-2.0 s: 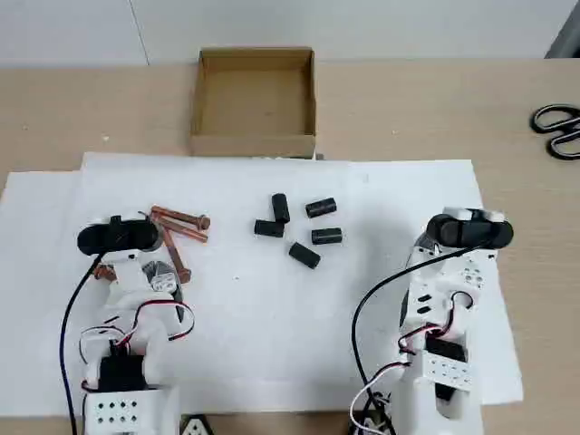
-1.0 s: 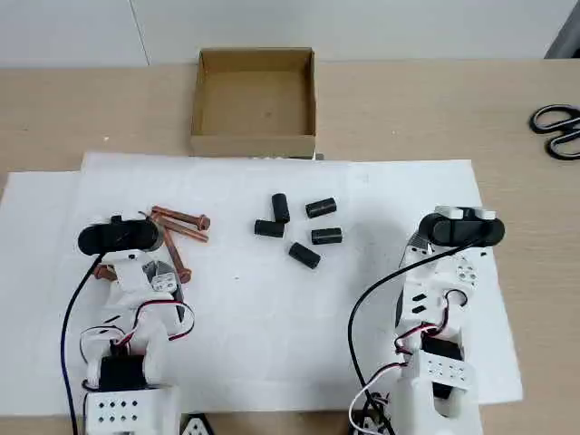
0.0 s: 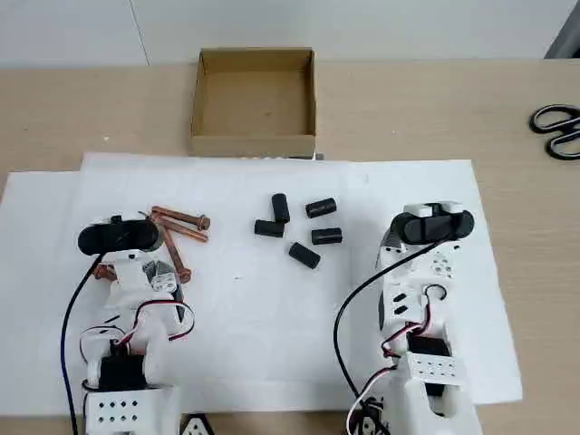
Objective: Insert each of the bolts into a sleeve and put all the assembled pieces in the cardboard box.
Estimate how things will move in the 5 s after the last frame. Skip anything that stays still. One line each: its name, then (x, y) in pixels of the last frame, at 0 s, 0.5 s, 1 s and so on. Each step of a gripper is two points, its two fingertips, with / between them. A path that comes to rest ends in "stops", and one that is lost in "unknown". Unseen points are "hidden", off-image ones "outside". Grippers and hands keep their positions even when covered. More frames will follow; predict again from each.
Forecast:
left gripper: (140, 215)/(149, 217) (124, 233)/(133, 235) (117, 243)/(126, 244) (110, 242)/(121, 243) (112, 237)/(123, 238) (116, 235)/(127, 236) (117, 236)/(128, 237) (120, 238)/(131, 239) stops
right gripper: (395, 225)/(406, 224) (414, 224)/(425, 224) (426, 245)/(437, 245) (408, 262)/(419, 261) (372, 269)/(382, 265) (327, 267)/(339, 255) (305, 264)/(321, 243) (297, 266)/(315, 240) (296, 265)/(313, 241) (298, 263)/(311, 245) (303, 258)/(313, 243)

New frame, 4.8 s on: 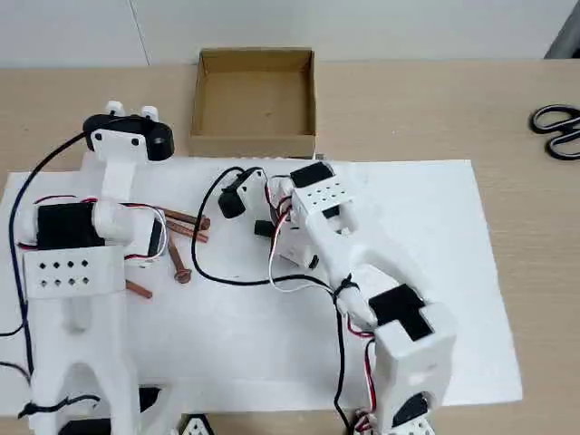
black sleeve: (304, 256) (314, 245) (411, 248) (447, 279) (484, 309) stops
left gripper: (121, 239)/(132, 240) (121, 239)/(132, 240) (130, 251)/(140, 253) (116, 281)/(127, 280) (103, 311)/(113, 308) (103, 305)/(118, 292) (102, 299)/(124, 276) (101, 294)/(129, 260) (101, 297)/(126, 263) (100, 299)/(123, 267) (103, 296)/(127, 264)
right gripper: (299, 262)/(309, 247) (308, 252)/(318, 237) (405, 256)/(413, 239) (441, 285)/(452, 270) (477, 315)/(490, 301) stops

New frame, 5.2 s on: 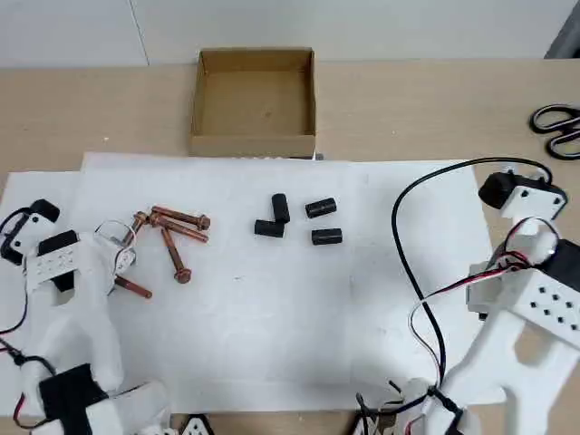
black sleeve: (484, 309) (484, 309) (482, 308) (480, 307) hidden (416, 260) (414, 289) hidden hidden (290, 273) (281, 279)
copper bolt: (123, 283) (125, 281) (119, 279) (119, 262) (138, 239) (129, 215) (126, 231) (140, 226) (177, 225) (226, 228) (255, 242)
left gripper: (105, 294)/(130, 262) (106, 289)/(128, 266) (101, 282)/(114, 270) (103, 261)/(115, 251) (123, 234)/(137, 226) (117, 207)/(135, 203) (113, 222)/(133, 217) (122, 214)/(143, 207) (158, 216)/(178, 207) (208, 218)/(228, 210) (237, 228)/(258, 222)
right gripper: (477, 315)/(490, 301) (477, 315)/(490, 301) (475, 315)/(489, 300) (458, 303)/(473, 290) (422, 277)/(439, 266) (405, 261)/(426, 255) (396, 274)/(416, 267) (359, 265)/(378, 255) (301, 277)/(320, 265) (277, 276)/(298, 264) (267, 282)/(290, 270)

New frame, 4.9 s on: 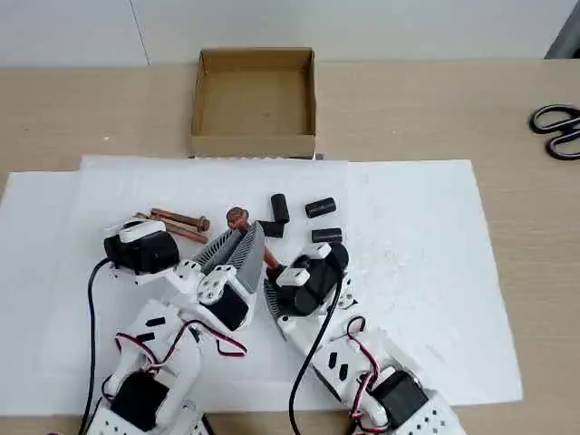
black sleeve: (282, 279) (279, 281) (278, 283) (277, 285) hidden hidden hidden hidden hidden hidden (358, 255)
copper bolt: (255, 241) (256, 244) (257, 246) (263, 252) (277, 270) (280, 282) (281, 284) hidden hidden hidden (358, 252)
left gripper: (237, 227)/(257, 222) (237, 229)/(258, 224) (239, 232)/(259, 226) (245, 238)/(265, 233) (260, 257)/(279, 253) (262, 269)/(280, 267) (263, 272)/(281, 270) (255, 261)/(285, 264) (246, 248)/(290, 256) (216, 241)/(250, 247) (181, 234)/(199, 238)
right gripper: (267, 282)/(290, 270) (266, 284)/(288, 272) (264, 286)/(287, 274) (267, 288)/(289, 275) (273, 287)/(294, 275) (273, 292)/(293, 279) (274, 294)/(293, 280) (274, 294)/(294, 280) (274, 294)/(294, 281) (299, 277)/(321, 268) (329, 256)/(353, 252)

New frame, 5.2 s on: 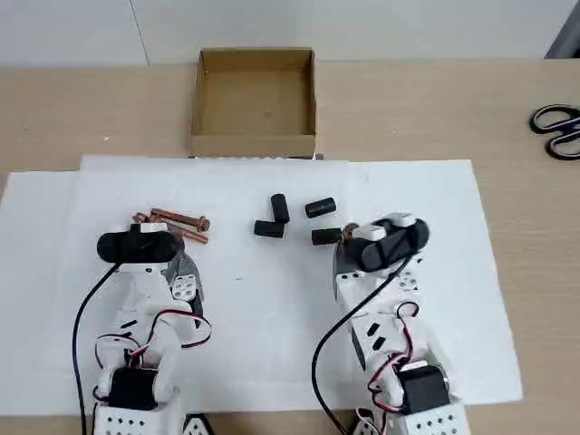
black sleeve: (358, 255) (339, 194) (319, 133) (281, 86) (275, 101) hidden (287, 114) hidden (287, 114) stops
copper bolt: (358, 252) (339, 191) (320, 131) (281, 85) (275, 99) hidden (287, 111) hidden (287, 111) stops
left gripper: (167, 232)/(179, 235) (161, 236)/(173, 240) (156, 240)/(167, 246) stops
right gripper: (342, 247)/(366, 246) (325, 191)/(348, 187) (309, 134)/(329, 129) (271, 89)/(291, 84) (266, 103)/(285, 98) (272, 89)/(300, 82) (284, 141)/(314, 135) (267, 181)/(298, 174) (264, 203)/(296, 194) (264, 212)/(299, 203) (262, 213)/(299, 204)

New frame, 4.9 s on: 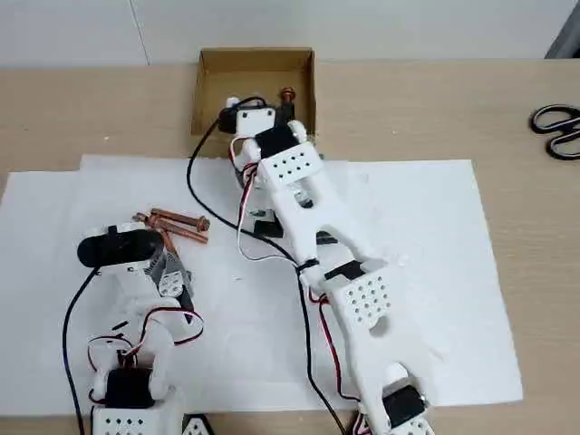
black sleeve: (281, 208) (279, 199) (277, 190) (277, 178) (306, 171) (353, 198) hidden hidden hidden (402, 274) (406, 286)
left gripper: (155, 241)/(166, 247) (155, 241)/(166, 247) (155, 241)/(166, 247) (155, 241)/(166, 247) (160, 253)/(169, 252) (161, 256)/(169, 254) (148, 230)/(158, 231) (132, 248)/(143, 247) (122, 222)/(134, 221) (127, 225)/(139, 226) (114, 247)/(126, 248)
right gripper: (262, 215)/(300, 206) (264, 204)/(294, 197) (265, 193)/(289, 188) (268, 179)/(286, 175) (297, 173)/(315, 168) (344, 199)/(362, 196) (371, 227)/(390, 225) (369, 257)/(388, 256) (376, 265)/(395, 264) (393, 271)/(411, 274) (397, 283)/(415, 287)

